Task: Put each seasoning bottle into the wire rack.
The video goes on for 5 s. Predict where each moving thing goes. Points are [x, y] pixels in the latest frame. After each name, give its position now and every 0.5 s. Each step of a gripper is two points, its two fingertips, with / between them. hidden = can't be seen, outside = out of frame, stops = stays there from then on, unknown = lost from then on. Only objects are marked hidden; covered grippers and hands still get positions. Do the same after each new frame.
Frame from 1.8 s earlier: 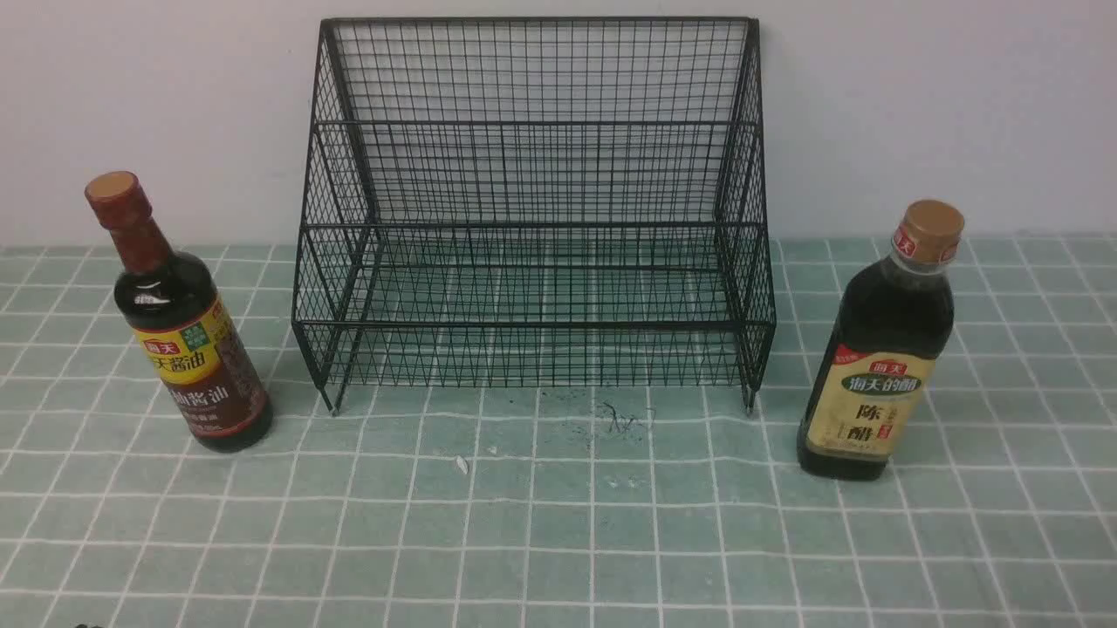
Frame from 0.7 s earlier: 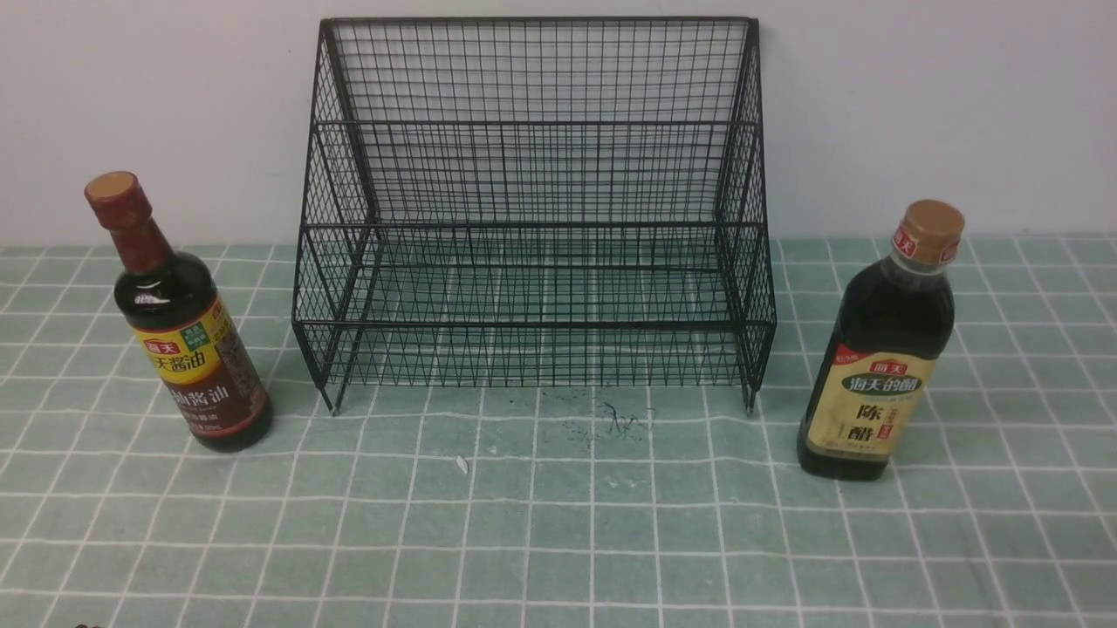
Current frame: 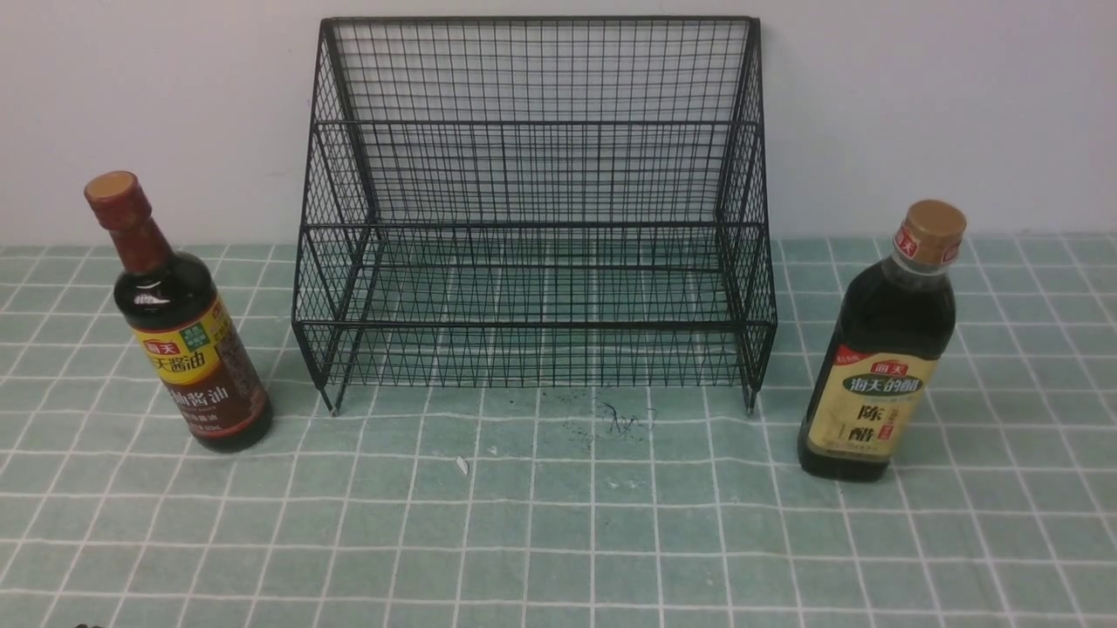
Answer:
dark vinegar bottle with beige label: [881, 349] [881, 349] [881, 349] [886, 349] [821, 260] [741, 185] [697, 199] [698, 237] stops
robot's right gripper: outside outside [880, 196]/[967, 178] [885, 265]/[936, 256] [922, 150]/[975, 138] outside [675, 123]/[720, 107] [667, 124]/[734, 103] outside outside outside

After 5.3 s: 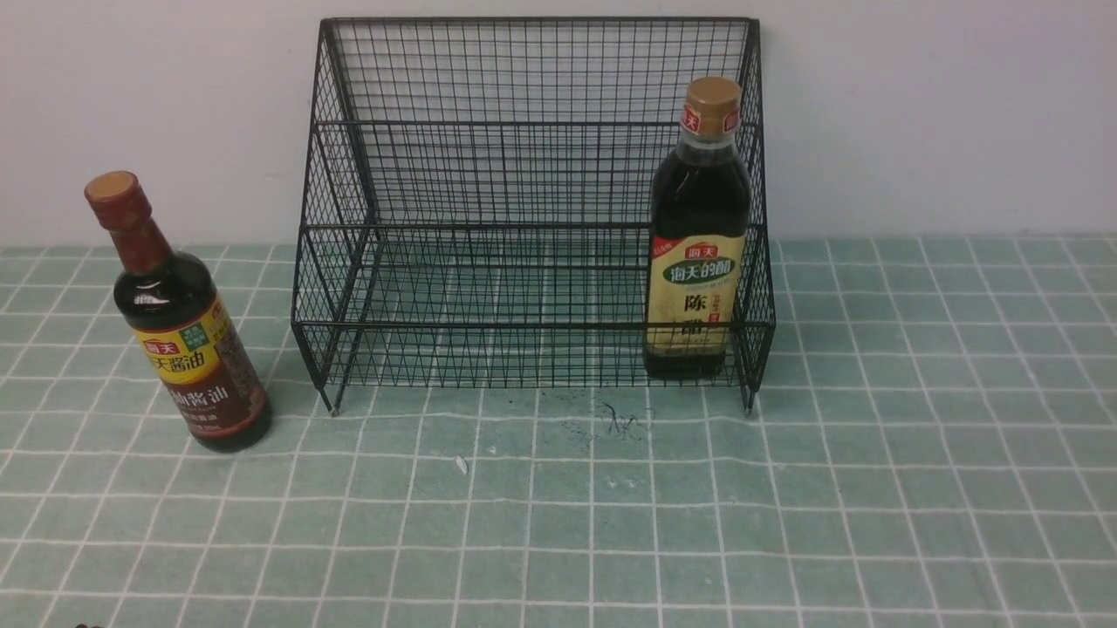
soy sauce bottle with red neck: [182, 323] [182, 323] [182, 323] [182, 323] [182, 323] [182, 323] [182, 323] [182, 323] [182, 323] [180, 324] [173, 242]
robot's left gripper: outside outside outside outside outside outside outside outside/[50, 64] [32, 132]/[133, 113] [99, 210]/[182, 196] [141, 175]/[184, 172]

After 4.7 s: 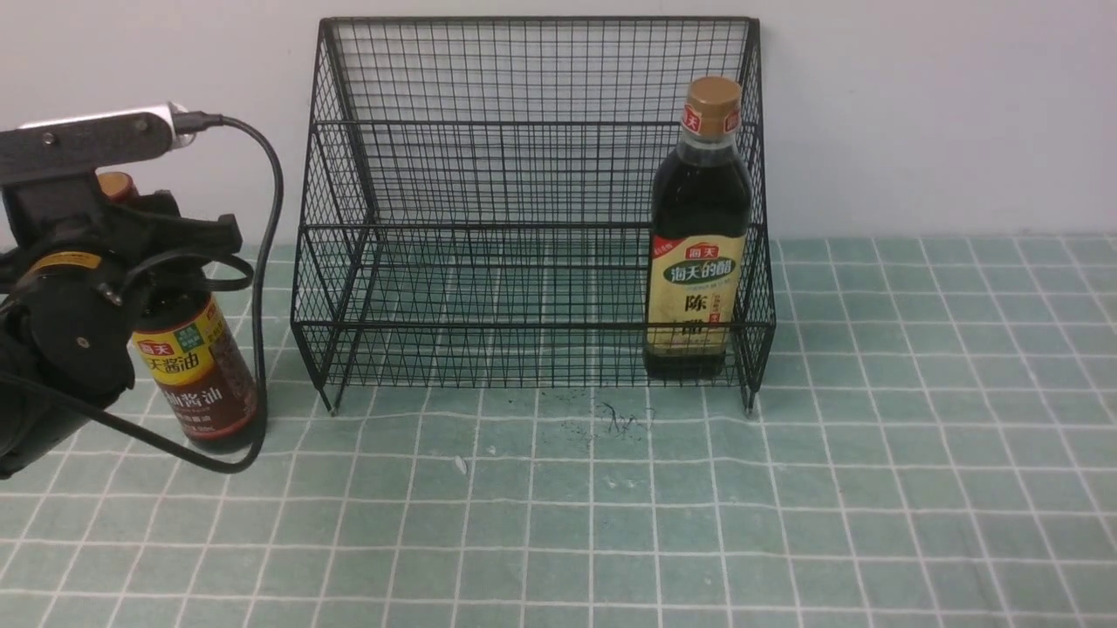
soy sauce bottle with red neck: [178, 324] [169, 186] [282, 155] [329, 167] [363, 221] [371, 239] stops
robot's left gripper: [122, 208]/[163, 202] [115, 35]/[163, 33] outside outside [358, 76]/[395, 77] [366, 96]/[433, 104] [342, 26]/[355, 30] [187, 235]/[187, 235] outside outside outside

